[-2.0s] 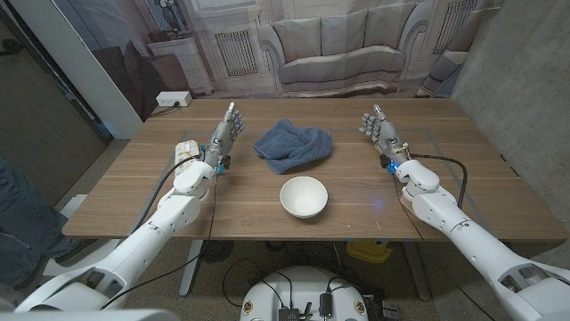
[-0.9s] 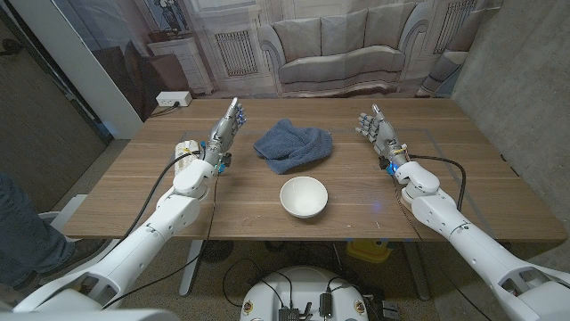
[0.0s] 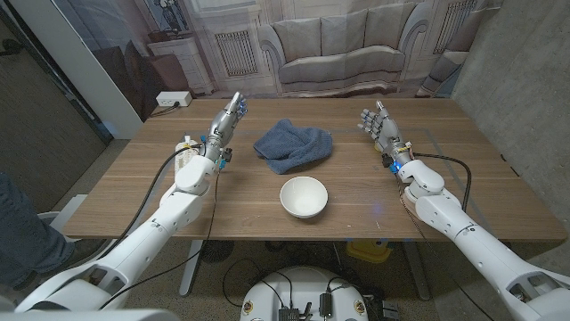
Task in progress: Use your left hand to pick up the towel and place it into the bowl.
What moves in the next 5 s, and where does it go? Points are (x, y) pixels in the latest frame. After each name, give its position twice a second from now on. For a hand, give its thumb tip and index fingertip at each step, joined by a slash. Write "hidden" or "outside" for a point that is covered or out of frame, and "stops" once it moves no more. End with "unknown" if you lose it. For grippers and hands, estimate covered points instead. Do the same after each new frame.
left robot hand: (239, 92)/(242, 96) (241, 90)/(245, 94) (246, 88)/(247, 90) (250, 88)/(247, 86) (255, 89)/(248, 85) (259, 92)/(251, 86) (265, 95)/(255, 86) (272, 98)/(259, 86) (278, 99)/(264, 85) (285, 101)/(269, 84) (291, 105)/(274, 84)

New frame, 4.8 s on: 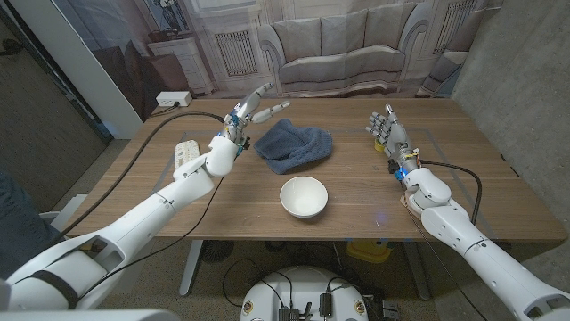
left robot hand: (289, 103)/(273, 84) (294, 106)/(277, 85) (298, 111)/(281, 86) (301, 116)/(283, 89) (303, 120)/(286, 91) (306, 123)/(289, 91) (310, 127)/(293, 94) (313, 132)/(299, 98) (315, 136)/(301, 103) (316, 140)/(302, 107) (316, 144)/(303, 112)

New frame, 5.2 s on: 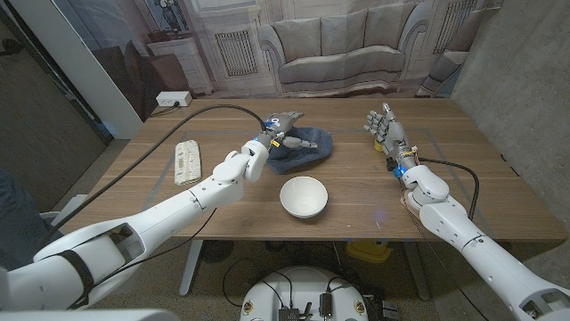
left robot hand: (316, 146)/(304, 114) (317, 150)/(305, 118) (317, 153)/(305, 122) (318, 157)/(305, 126) (318, 160)/(305, 130) (318, 161)/(305, 133) (316, 164)/(306, 134) (312, 164)/(306, 135) (307, 162)/(305, 136) (304, 160)/(304, 137) (301, 158)/(304, 137)

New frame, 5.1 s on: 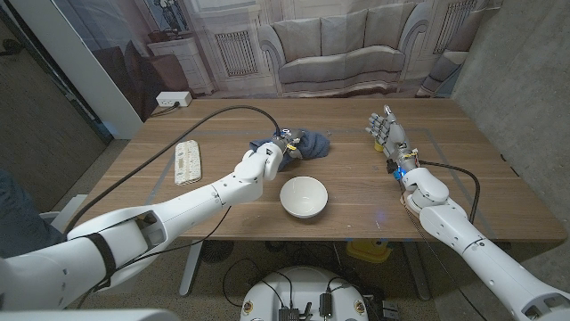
blue towel: (290, 146) (289, 146) (289, 147) (289, 148) (289, 148) (287, 147) (286, 145) (285, 141) (284, 135) (283, 127) (281, 119)
left robot hand: (300, 158)/(304, 137) (298, 157)/(303, 137) (297, 156)/(302, 137) (297, 156)/(303, 138) (297, 157)/(302, 138) (295, 155)/(301, 136) (293, 151)/(299, 133) (292, 146)/(298, 127) (291, 139)/(297, 119) (290, 131)/(295, 111) (288, 123)/(293, 102)

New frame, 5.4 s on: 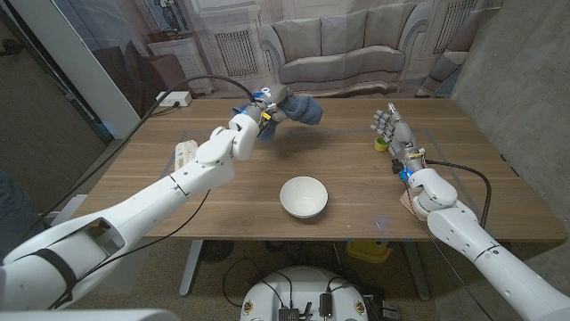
blue towel: (280, 113) (280, 110) (283, 108) (286, 110) (289, 113) (293, 116) (296, 120) (299, 126) (300, 130) (301, 136) (301, 142)
left robot hand: (286, 117)/(292, 95) (285, 113)/(292, 89) (287, 112)/(293, 88) (288, 115)/(295, 90) (287, 119)/(298, 95) (286, 123)/(299, 98) (287, 128)/(302, 102) (288, 133)/(305, 107) (287, 137)/(306, 112) (286, 142)/(306, 118) (284, 147)/(306, 123)

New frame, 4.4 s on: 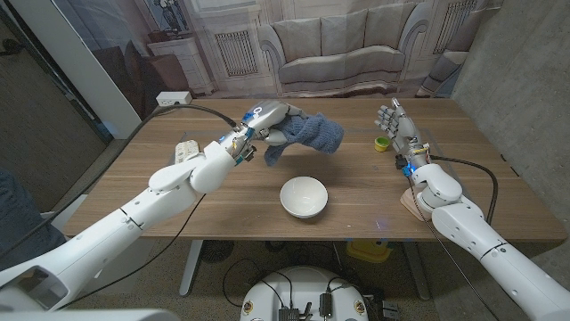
blue towel: (301, 135) (301, 141) (300, 146) (300, 152) (304, 156) (304, 161) (303, 165) (301, 169) (299, 173) (297, 175) (295, 177)
left robot hand: (287, 141)/(306, 117) (285, 146)/(306, 122) (283, 152)/(305, 128) (282, 157)/(304, 133) (284, 162)/(308, 137) (285, 166)/(309, 141) (284, 171)/(307, 145) (284, 175)/(306, 149) (285, 178)/(307, 153) (287, 181)/(308, 157) (289, 183)/(308, 160)

